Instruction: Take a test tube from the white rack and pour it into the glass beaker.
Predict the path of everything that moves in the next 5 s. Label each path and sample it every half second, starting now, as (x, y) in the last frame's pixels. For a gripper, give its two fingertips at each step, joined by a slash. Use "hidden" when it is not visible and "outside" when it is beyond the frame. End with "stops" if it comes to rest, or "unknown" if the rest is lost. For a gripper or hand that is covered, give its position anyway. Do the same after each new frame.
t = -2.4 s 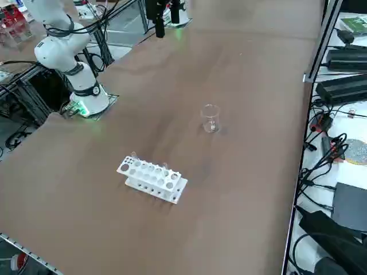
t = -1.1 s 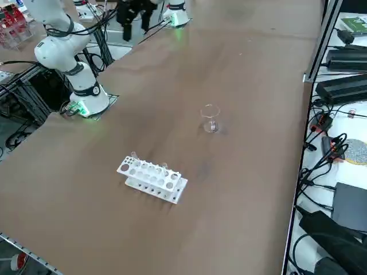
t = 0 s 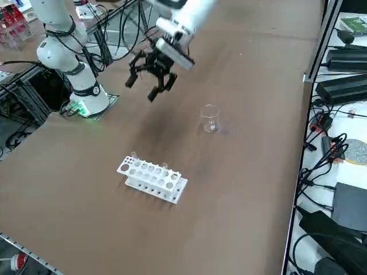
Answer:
gripper: (127, 87)/(149, 101) (122, 116)/(145, 130) (120, 137)/(142, 150) (124, 150)/(145, 162) (124, 159)/(142, 171) (125, 160)/(142, 171) (126, 160)/(140, 169) (126, 161)/(139, 169) (129, 162)/(136, 166) (130, 163)/(134, 166) (128, 162)/(131, 164)

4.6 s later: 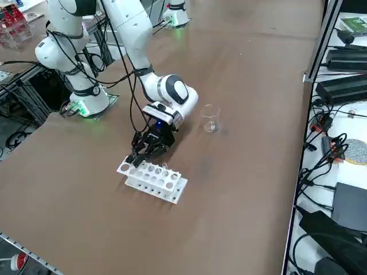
clear glass test tube: (138, 166) (135, 163) (140, 146) (153, 117) (171, 94) (204, 85) (208, 85) (210, 85) (209, 87) (208, 89) (207, 90)
gripper: (129, 163)/(133, 165) (127, 160)/(130, 162) (119, 142)/(123, 145) (118, 116)/(122, 119) (168, 89)/(172, 91) (198, 86)/(202, 88) (203, 88)/(208, 90) (206, 89)/(210, 91) (204, 91)/(208, 92) (204, 93)/(207, 95) (203, 96)/(207, 97)

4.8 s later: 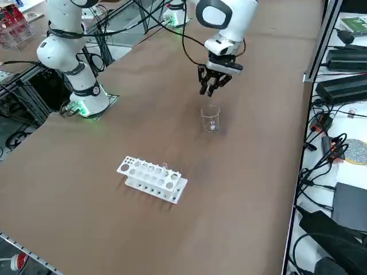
clear glass test tube: (208, 89) (207, 91) (207, 93) (207, 94) (207, 95) (207, 95) (205, 97) (200, 99) (196, 100) (181, 111) (156, 129)
gripper: (203, 95)/(207, 96) (203, 97)/(207, 98) (203, 99)/(206, 99) (203, 100)/(206, 101) (203, 100)/(207, 100) (203, 101)/(206, 101) (202, 101)/(206, 101) (201, 101)/(205, 102) (197, 99)/(201, 100) (173, 112)/(176, 115) (138, 131)/(141, 135)

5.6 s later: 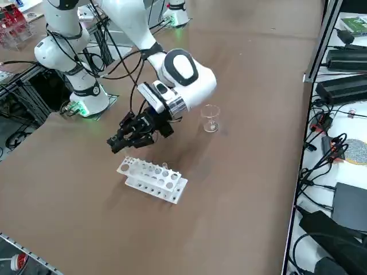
clear glass test tube: (124, 152) (125, 154) (126, 156) (127, 156) (128, 156) (130, 159) (133, 162) (135, 164) (137, 165) stops
gripper: (109, 145)/(111, 149) (110, 146)/(112, 149) (113, 148)/(115, 151) (114, 147)/(116, 150) (116, 148)/(118, 151) (118, 152)/(120, 155) (120, 156)/(123, 159) (122, 158)/(125, 162) (122, 156)/(129, 165) (125, 149)/(138, 164) (133, 142)/(148, 158)

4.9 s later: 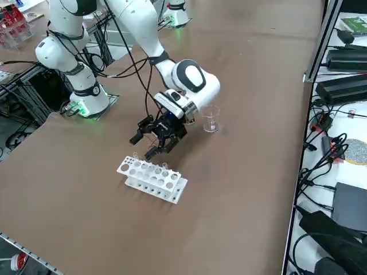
gripper: (131, 143)/(146, 159) (145, 140)/(164, 155) (156, 149)/(177, 161) (159, 153)/(181, 165) (151, 162)/(173, 174) (149, 168)/(169, 180) (151, 172)/(166, 180) (154, 172)/(168, 179) (155, 172)/(167, 179) (155, 173)/(166, 179) (158, 175)/(163, 178)

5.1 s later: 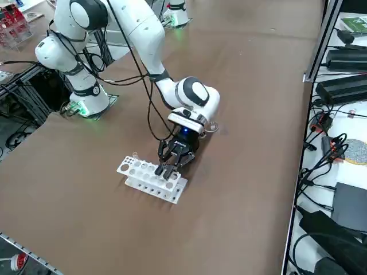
clear glass test tube: (167, 176) (166, 176) (164, 172) (159, 163) (161, 148) (179, 111) (194, 96) (208, 89) (212, 88) stops
gripper: (159, 176)/(163, 178) (157, 175)/(161, 178) (155, 171)/(159, 173) (149, 157)/(153, 160) (143, 141)/(147, 144) (165, 104)/(168, 107) (190, 88)/(194, 90) (203, 89)/(207, 91) (209, 92)/(212, 93) (210, 93)/(213, 95) (206, 96)/(210, 98)

